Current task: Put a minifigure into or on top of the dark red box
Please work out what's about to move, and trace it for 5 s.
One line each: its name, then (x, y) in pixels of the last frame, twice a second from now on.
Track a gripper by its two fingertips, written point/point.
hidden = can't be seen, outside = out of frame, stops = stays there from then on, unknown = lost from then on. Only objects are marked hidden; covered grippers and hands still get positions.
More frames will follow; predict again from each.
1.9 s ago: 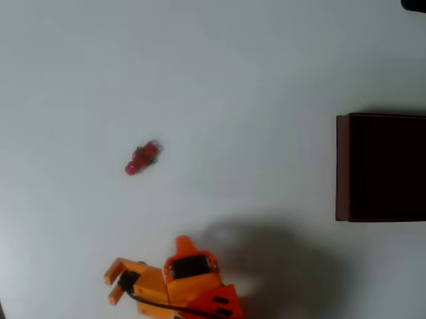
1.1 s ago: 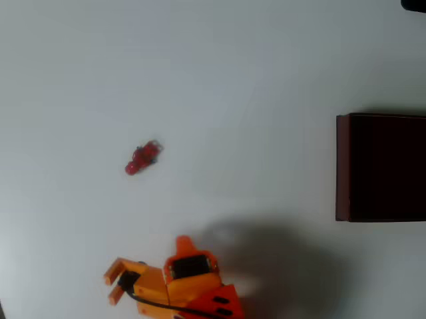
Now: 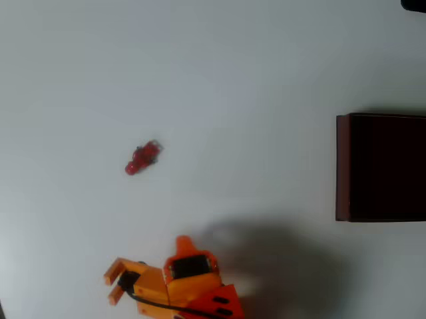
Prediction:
gripper: (182, 241)/(182, 241) (184, 234)/(185, 234) (183, 232)/(211, 226) (172, 240)/(197, 248) (153, 222)/(177, 236) (150, 196)/(173, 212) (144, 182)/(165, 202) (136, 160)/(157, 179) (134, 149)/(154, 166) (136, 140)/(157, 156) (137, 139)/(158, 154)

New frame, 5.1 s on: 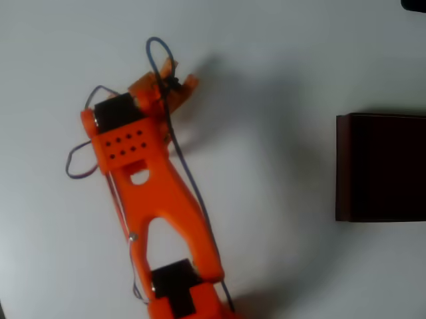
red minifigure: hidden hidden hidden hidden hidden hidden (217, 155) (238, 151) hidden hidden hidden
gripper: (139, 139)/(159, 155) (142, 143)/(163, 158) (141, 145)/(157, 157) (142, 147)/(155, 156) (145, 145)/(152, 150) (153, 150)/(159, 154) (177, 146)/(184, 148) (256, 142)/(263, 138) (363, 172)/(370, 167) (397, 173)/(404, 168) (405, 158)/(411, 154)

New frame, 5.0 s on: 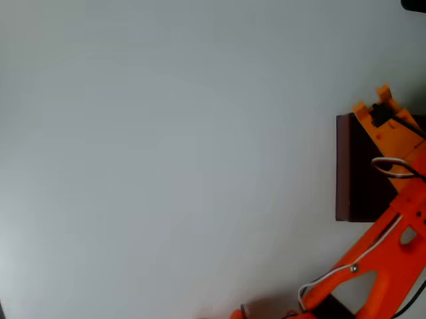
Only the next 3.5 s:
gripper: (405, 158)/(411, 154) (382, 170)/(396, 159) (288, 189)/(298, 178) (216, 217)/(223, 203) (190, 227)/(191, 218) (200, 235)/(200, 235) (191, 239)/(191, 239) (192, 238)/(192, 238)

